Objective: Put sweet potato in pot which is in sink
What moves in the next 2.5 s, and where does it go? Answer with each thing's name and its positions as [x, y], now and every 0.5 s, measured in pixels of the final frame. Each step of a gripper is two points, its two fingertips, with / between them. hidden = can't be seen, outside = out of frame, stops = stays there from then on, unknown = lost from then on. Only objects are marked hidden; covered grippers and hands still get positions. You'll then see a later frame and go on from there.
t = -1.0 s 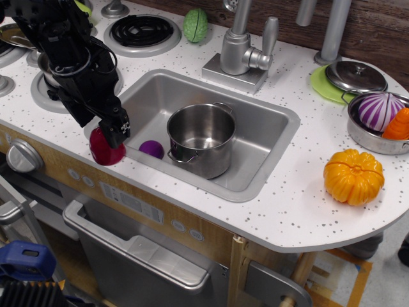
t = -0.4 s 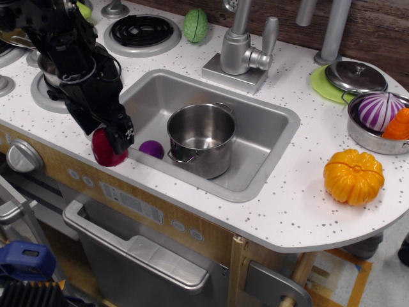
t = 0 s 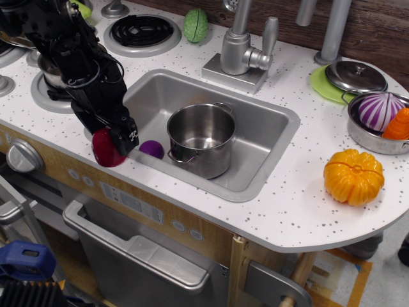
dark red sweet potato: [109, 147] [114, 141] [118, 135] [127, 130] [154, 126] [182, 122]
black robot gripper: [95, 136]/[125, 153] [100, 131]/[128, 150] [105, 127]/[132, 146] [115, 123]/[141, 142] [142, 121]/[168, 138] [170, 118]/[195, 133]

